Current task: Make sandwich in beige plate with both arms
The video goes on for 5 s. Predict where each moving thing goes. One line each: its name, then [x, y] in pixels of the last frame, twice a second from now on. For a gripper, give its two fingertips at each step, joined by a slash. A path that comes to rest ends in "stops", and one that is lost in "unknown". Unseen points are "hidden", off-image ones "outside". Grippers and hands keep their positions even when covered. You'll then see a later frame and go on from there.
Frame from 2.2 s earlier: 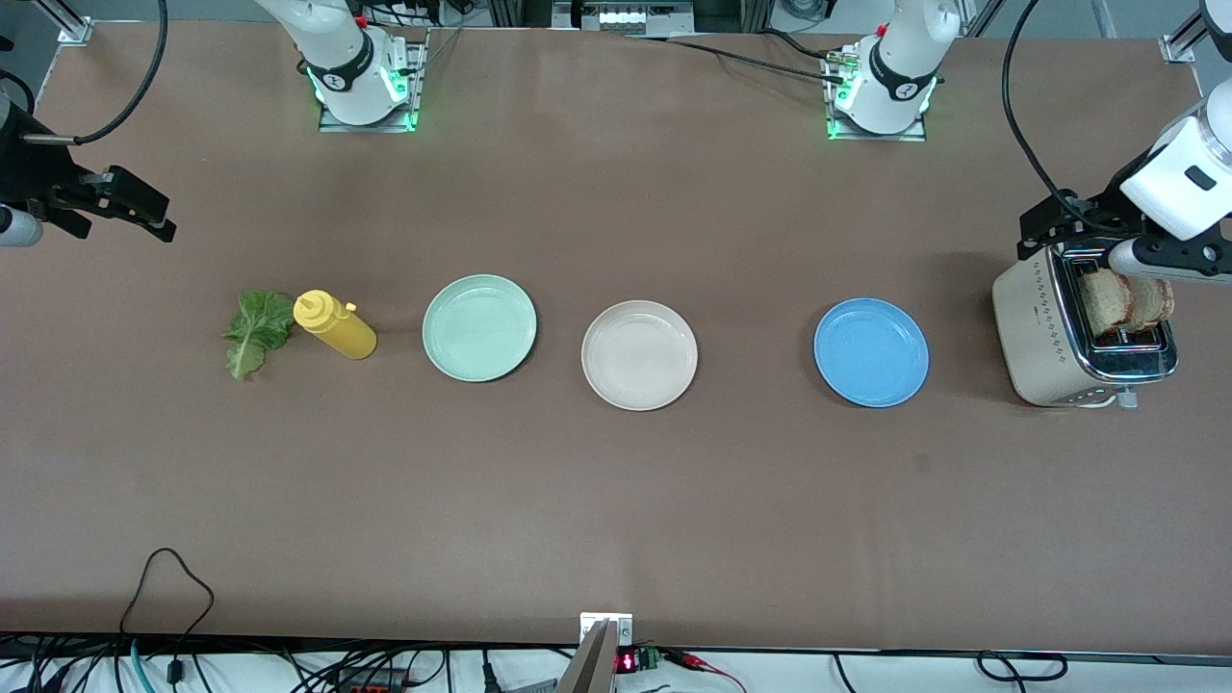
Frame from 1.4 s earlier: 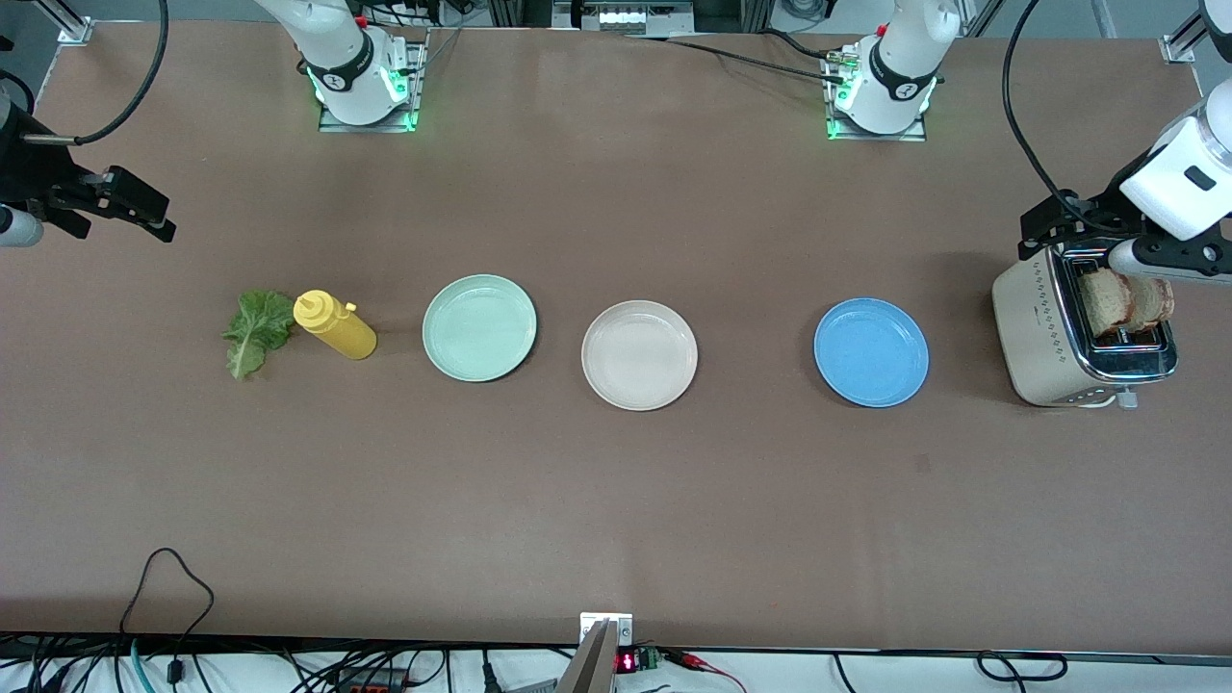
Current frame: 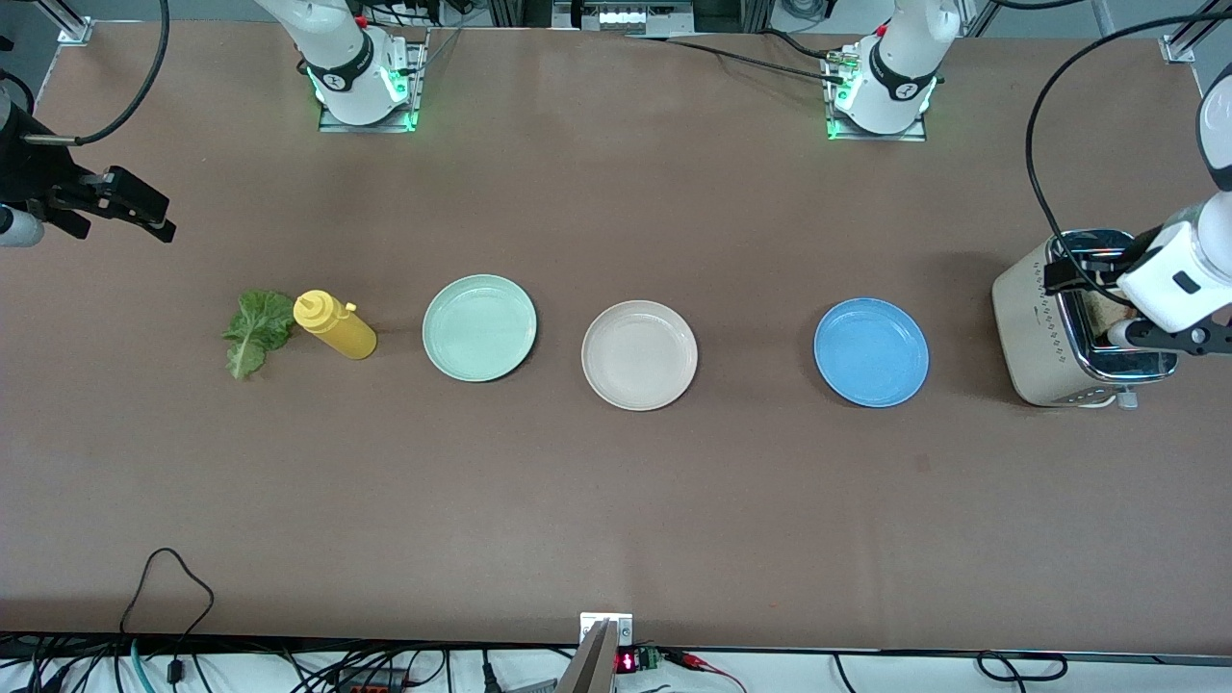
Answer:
bread slice: hidden [1140, 302] [1140, 302] [1140, 302] [1140, 302] [1142, 300] [1161, 283] [1179, 266] [1143, 255] [1060, 249] [898, 261]
robot's left gripper: [1048, 287]/[1125, 291] [1154, 284]/outside [1171, 290]/outside [1144, 303]/[1200, 313] [1142, 302]/[1193, 311] [1146, 303]/[1173, 307] [1145, 300]/[1153, 301] [1187, 273]/[1196, 275] [1230, 259]/outside [1094, 248]/[1100, 254] [900, 261]/[903, 265]
robot's right gripper: [89, 232]/[168, 236] [89, 232]/[168, 236] [89, 232]/[168, 236] [90, 232]/[168, 236] [90, 232]/[169, 236] [91, 232]/[169, 236] [91, 232]/[169, 236] [91, 233]/[169, 236] [91, 233]/[170, 236] [92, 233]/[171, 237] [115, 248]/[191, 240]

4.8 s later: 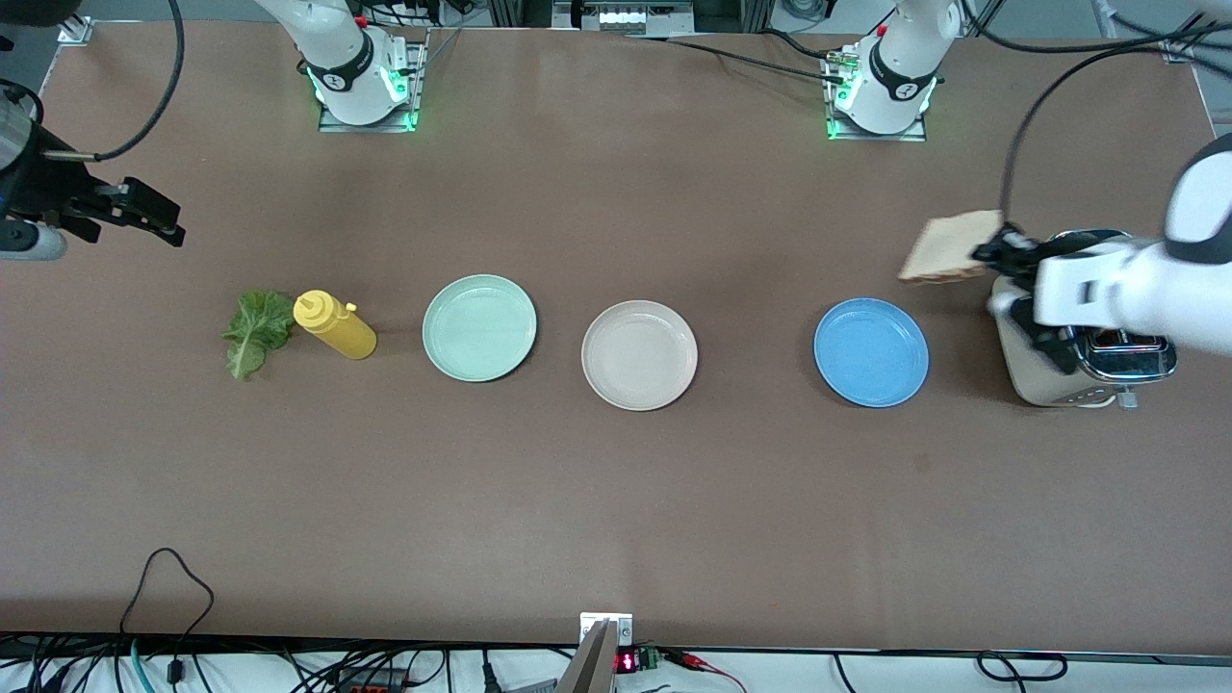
bread slice: [951, 246] [815, 284] [728, 311] [677, 331] [653, 339] [644, 341] stops
yellow mustard bottle: [335, 325] [335, 325] [335, 325] [335, 325] [335, 325] [335, 325] [335, 325] [337, 330] [356, 341] [398, 345] [440, 350]
robot's left gripper: [970, 252]/[974, 256] [821, 293]/[823, 296] [733, 333]/[735, 335] [686, 341]/[688, 343] [665, 341]/[668, 343] [665, 344]/[667, 346] [662, 340]/[674, 354] [685, 333]/[710, 366] [766, 320]/[803, 358] [915, 328]/[966, 368] [1011, 330]/[1086, 372]
robot's right gripper: [100, 236]/[178, 240] [136, 280]/[204, 256] [179, 303]/[218, 259] [224, 325]/[247, 273] [278, 338]/[297, 288] [310, 346]/[326, 297] [338, 350]/[351, 301] [354, 344]/[362, 312] [359, 366]/[365, 338] [382, 392]/[388, 361] [430, 392]/[437, 362]

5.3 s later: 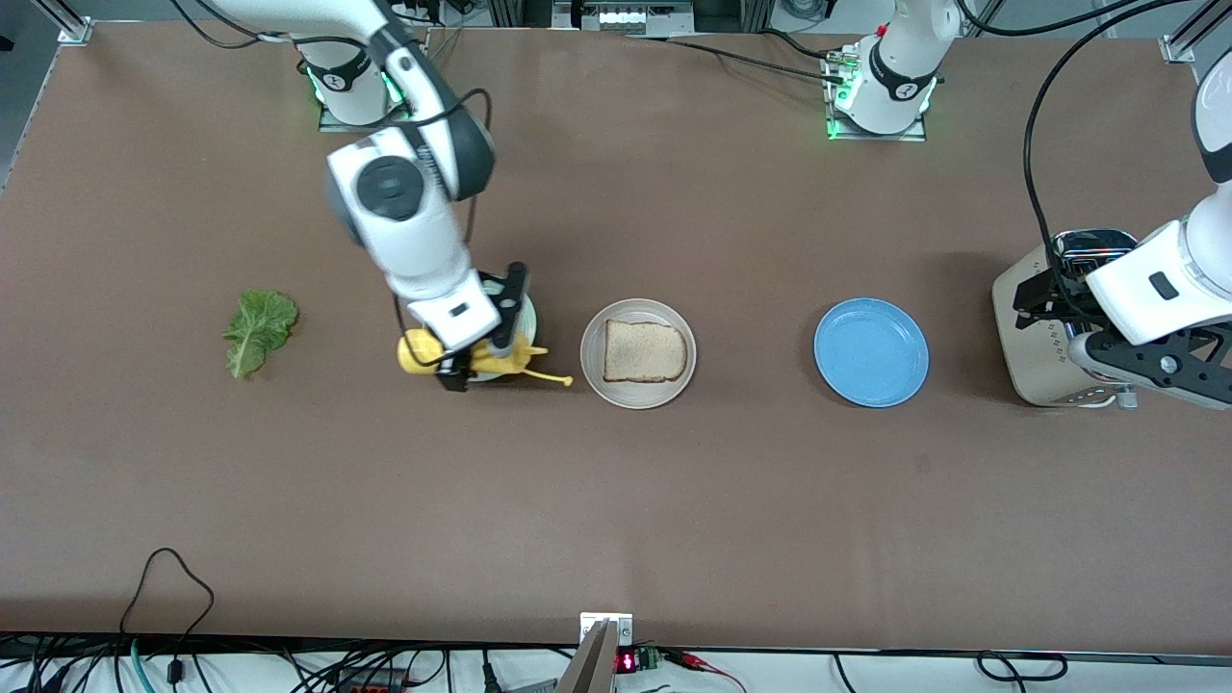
yellow mustard bottle: [466, 352] [522, 341] [547, 338] [530, 342] [493, 349] [456, 355] [405, 352] [364, 339] [352, 331] stops
robot's left gripper: [1022, 322]/[1105, 348] [1003, 319]/[1081, 339] [1011, 276]/[1089, 289] [1006, 273]/[1084, 286] stops
robot's right gripper: [469, 380]/[477, 352] [515, 369]/[520, 345] [542, 366]/[543, 344] [543, 370]/[544, 349] [527, 378]/[532, 354] [455, 381]/[463, 352] [399, 377]/[404, 346] [378, 366]/[381, 337] [377, 345]/[380, 319] [381, 340]/[384, 316] [374, 344]/[379, 309]

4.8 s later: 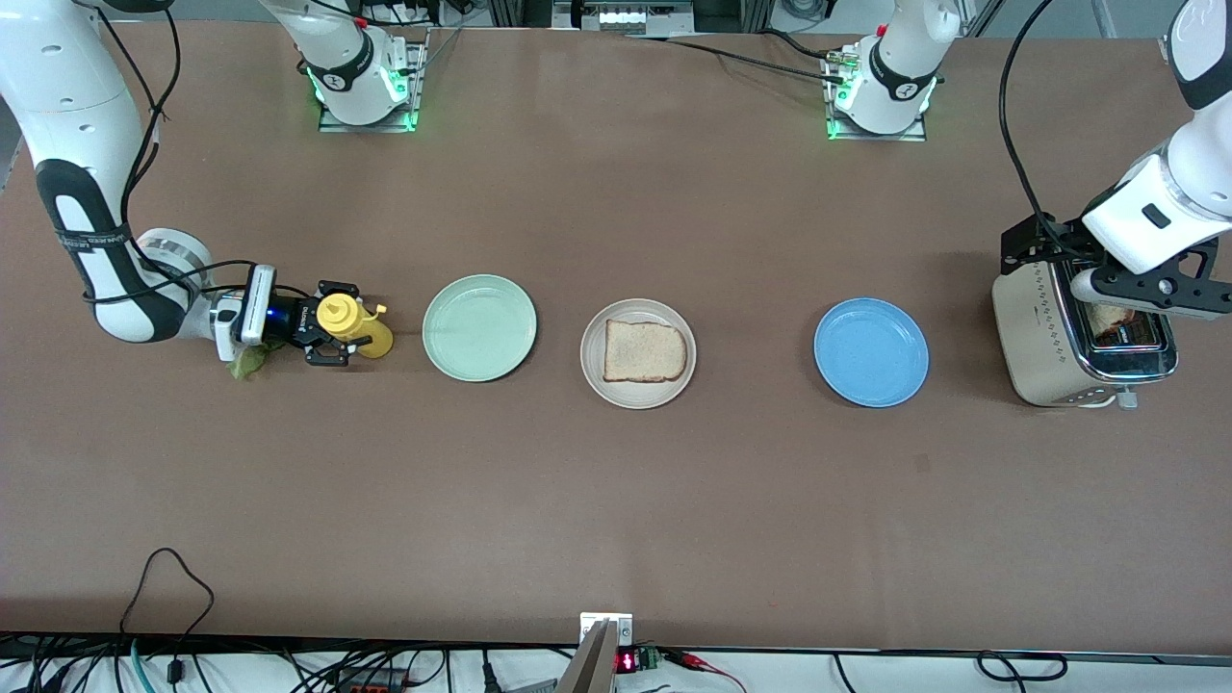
green lettuce leaf: [258, 331] [258, 331] [258, 331] [258, 331] [258, 331] [258, 331] [258, 331] [258, 331] [259, 329] [252, 326] [229, 312]
robot's right gripper: [377, 339]/[380, 316] [351, 350]/[359, 300] [296, 336]/[302, 284] [215, 339]/[231, 288] [165, 338]/[203, 301] [186, 330]/[236, 315] [218, 343]/[268, 332] [219, 354]/[267, 344] [236, 353]/[252, 350] [235, 352]/[237, 352] [215, 333]/[217, 332]

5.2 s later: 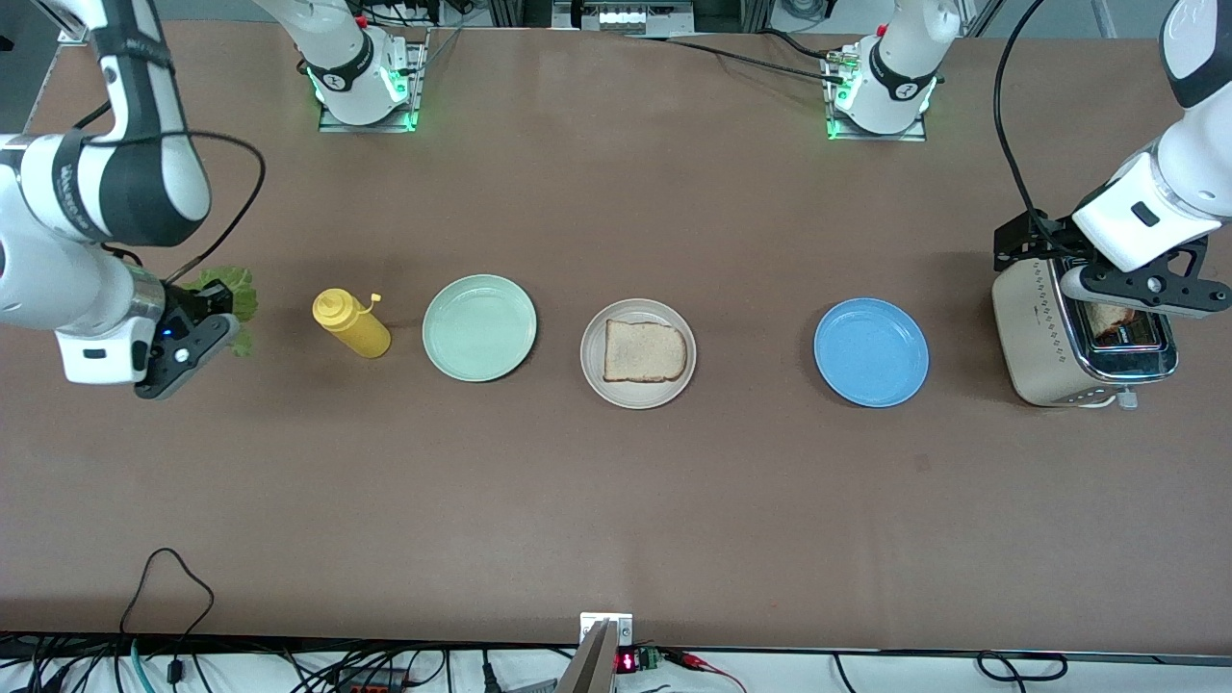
green lettuce leaf: [221, 308] [354, 304] [528, 319] [604, 329] [630, 335] [633, 338] stops
robot's left gripper: [998, 264]/[1075, 277] [997, 264]/[1073, 277] [996, 263]/[1073, 275] [996, 262]/[1072, 275] [996, 262]/[1072, 275] [996, 261]/[1072, 274] [996, 261]/[1072, 273] [995, 259]/[1071, 263] [1048, 276]/[1121, 272] [1111, 298]/[1180, 303] [1099, 296]/[1147, 302]
robot's right gripper: [225, 334]/[227, 332] [359, 322]/[360, 320] [549, 328]/[550, 325] [637, 342]/[638, 340] [644, 343]/[645, 342] [644, 352]/[649, 342] [605, 384]/[633, 341] [559, 344]/[613, 312] [432, 369]/[495, 353] [313, 400]/[377, 393] [210, 389]/[277, 388]

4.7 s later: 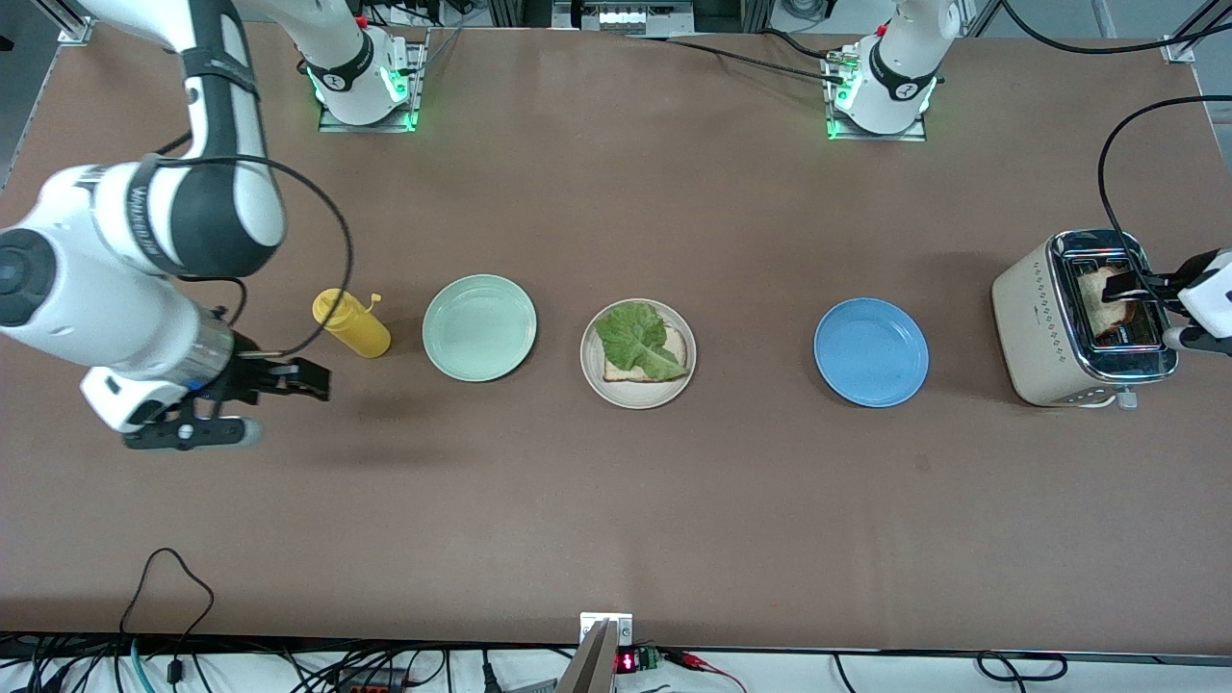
bread slice: [1103, 302] [1103, 302] [1103, 302] [1105, 293] [891, 300] [715, 305] [641, 335] [641, 341] [652, 346] stops
robot's left gripper: [1106, 296]/[1168, 304] [1104, 297]/[1129, 301] [1117, 293]/[1124, 294] [1120, 274]/[1127, 276] [918, 282]/[922, 285] [721, 292]/[724, 294] [656, 328]/[658, 330] [659, 331]/[661, 334] [678, 338]/[683, 346] [693, 331]/[710, 360] [718, 335]/[742, 369]
robot's right gripper: [260, 398]/[326, 394] [189, 386]/[257, 386] [165, 376]/[234, 376] [124, 344]/[198, 342] [97, 286]/[174, 288] [98, 250]/[175, 252] [93, 233]/[171, 236] stops

